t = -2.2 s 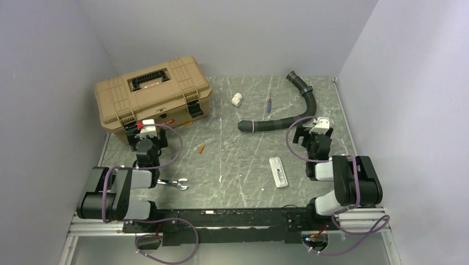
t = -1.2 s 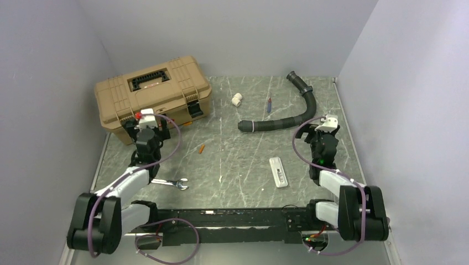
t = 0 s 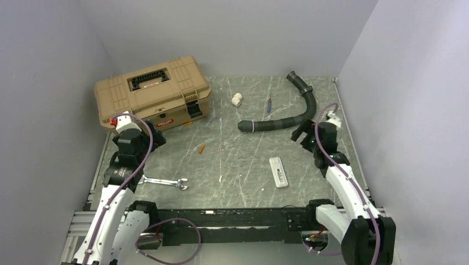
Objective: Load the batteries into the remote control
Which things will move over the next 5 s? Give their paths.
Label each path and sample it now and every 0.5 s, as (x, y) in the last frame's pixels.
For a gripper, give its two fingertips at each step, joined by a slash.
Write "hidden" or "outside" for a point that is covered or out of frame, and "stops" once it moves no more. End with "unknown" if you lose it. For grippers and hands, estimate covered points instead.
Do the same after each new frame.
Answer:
white remote control: (278, 172) (278, 172) (278, 172) (277, 172) (268, 170) (248, 164) (229, 159) (223, 157) (222, 155) (221, 152) (221, 148)
robot's left gripper: (139, 142)/(159, 132) (153, 139)/(173, 134) (157, 137)/(177, 134) (158, 138)/(177, 134) (159, 139)/(178, 135) (176, 138)/(192, 135) (203, 146)/(217, 141) (212, 145)/(221, 141) (218, 143)/(222, 141) (219, 142)/(221, 141) (218, 128)/(219, 128)
robot's right gripper: (293, 133)/(311, 143) (271, 156)/(291, 160) (268, 170)/(287, 173) (271, 175)/(281, 177) (263, 174)/(273, 174) (235, 168)/(244, 164) (224, 167)/(232, 162) (221, 164)/(230, 159) (220, 163)/(229, 157) (217, 160)/(233, 150) (230, 147)/(240, 138)

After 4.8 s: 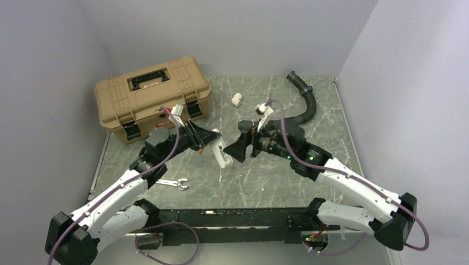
white remote control: (221, 149) (221, 145) (221, 144) (221, 142) (221, 141) (222, 137) (232, 127) (232, 128) (228, 130) (224, 132) (224, 128)
robot's left gripper: (217, 134)/(219, 133) (221, 128)/(222, 129) (221, 127)/(222, 128) (221, 126)/(221, 127) (221, 125)/(221, 126) (217, 123)/(221, 126) (205, 119)/(216, 115) (205, 127)/(217, 117) (210, 127)/(219, 115) (214, 127)/(220, 118) (216, 128)/(221, 120)
robot's right gripper: (224, 149)/(238, 138) (227, 152)/(232, 143) (225, 154)/(229, 147) (223, 154)/(225, 149) (222, 153)/(222, 151) (224, 148)/(225, 146) (233, 138)/(237, 135) (237, 138)/(241, 134) (235, 137)/(239, 133) (231, 136)/(234, 132) (231, 131)/(233, 127)

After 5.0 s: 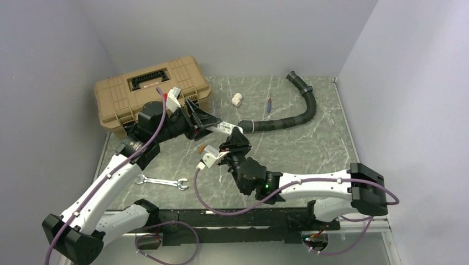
white remote control: (224, 127) (224, 124) (223, 125) (221, 127) (221, 132) (224, 136) (224, 137) (217, 133) (218, 133) (220, 137) (221, 137)
robot's left gripper: (216, 127)/(221, 120) (218, 126)/(220, 123) (217, 127)/(219, 124) (214, 128)/(217, 126) (215, 131)/(217, 130) (217, 135)/(219, 135) (217, 136)/(219, 135) (211, 133)/(213, 130) (212, 135)/(214, 131) (214, 138)/(215, 134) (207, 140)/(214, 125)
robot's right gripper: (231, 131)/(233, 127) (231, 128)/(234, 125) (230, 132)/(233, 127) (213, 146)/(227, 128) (230, 152)/(244, 127) (232, 159)/(241, 134) (232, 154)/(242, 130) (230, 157)/(237, 134) (220, 148)/(224, 134) (224, 141)/(226, 137) (226, 141)/(229, 137)

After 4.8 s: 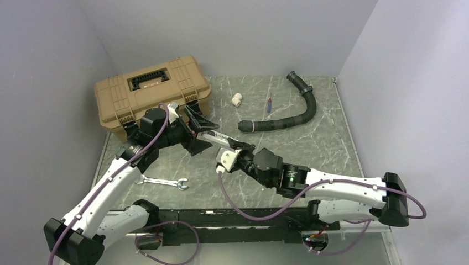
white remote control: (220, 139) (223, 131) (214, 130) (209, 132) (207, 134) (206, 137) (206, 138) (208, 139) (212, 141) (218, 150) (222, 156)
robot's left gripper: (211, 143)/(218, 126) (187, 123)/(195, 120) (189, 117)/(197, 120) (203, 117)/(205, 126) (208, 121)/(208, 130) (208, 121)/(208, 128) (208, 122)/(208, 125) (209, 124)/(209, 126) (213, 127)/(214, 128) (220, 137)/(221, 137) (227, 145)/(228, 145)
robot's right gripper: (225, 143)/(227, 139) (231, 136)/(234, 133) (217, 138)/(218, 136) (213, 140)/(213, 138) (211, 142)/(211, 141) (211, 145)/(211, 144) (210, 146)/(210, 145) (212, 145)/(213, 140) (227, 141)/(232, 128) (239, 161)/(239, 147) (235, 171)/(232, 158)

